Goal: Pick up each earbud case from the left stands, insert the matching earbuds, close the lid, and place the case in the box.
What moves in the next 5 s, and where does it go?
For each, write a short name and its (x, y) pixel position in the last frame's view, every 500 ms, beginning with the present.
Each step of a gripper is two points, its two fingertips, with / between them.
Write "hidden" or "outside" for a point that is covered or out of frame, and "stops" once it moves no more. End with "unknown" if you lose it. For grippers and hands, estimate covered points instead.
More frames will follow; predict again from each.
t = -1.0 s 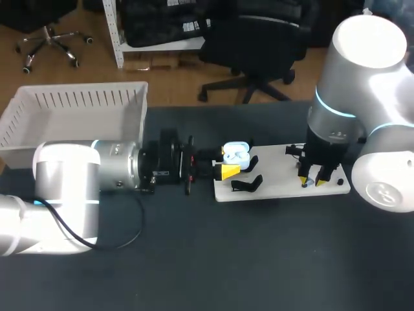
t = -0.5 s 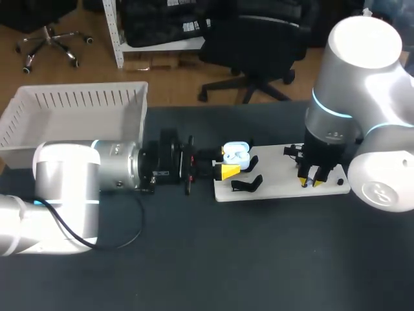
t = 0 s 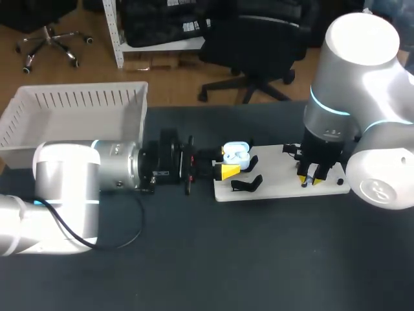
light blue earbud: (309, 180) (307, 170) (294, 148) (262, 143) (242, 143) (232, 143) hidden (233, 147) hidden hidden hidden
robot's right gripper: (307, 181)/(314, 183) (306, 172)/(313, 174) (291, 150)/(299, 152) (257, 145)/(265, 147) (251, 142)/(260, 144) (222, 148)/(230, 146) (217, 146)/(225, 142) (233, 147)/(241, 144) (229, 150)/(237, 147) (228, 153)/(236, 150) (228, 153)/(235, 150)

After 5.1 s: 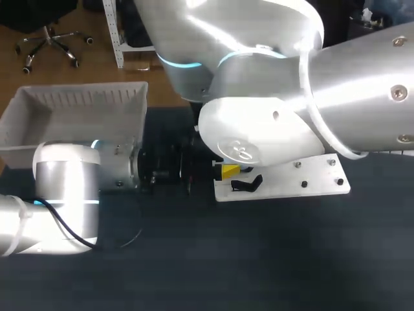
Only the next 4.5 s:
robot's right gripper: (228, 153)/(236, 150) (228, 154)/(236, 151) (228, 154)/(236, 152) (228, 153)/(236, 151) (229, 155)/(236, 153) (222, 156)/(242, 150) (224, 135)/(268, 127) (250, 131)/(293, 134) (245, 149)/(288, 151) (261, 133)/(304, 141)

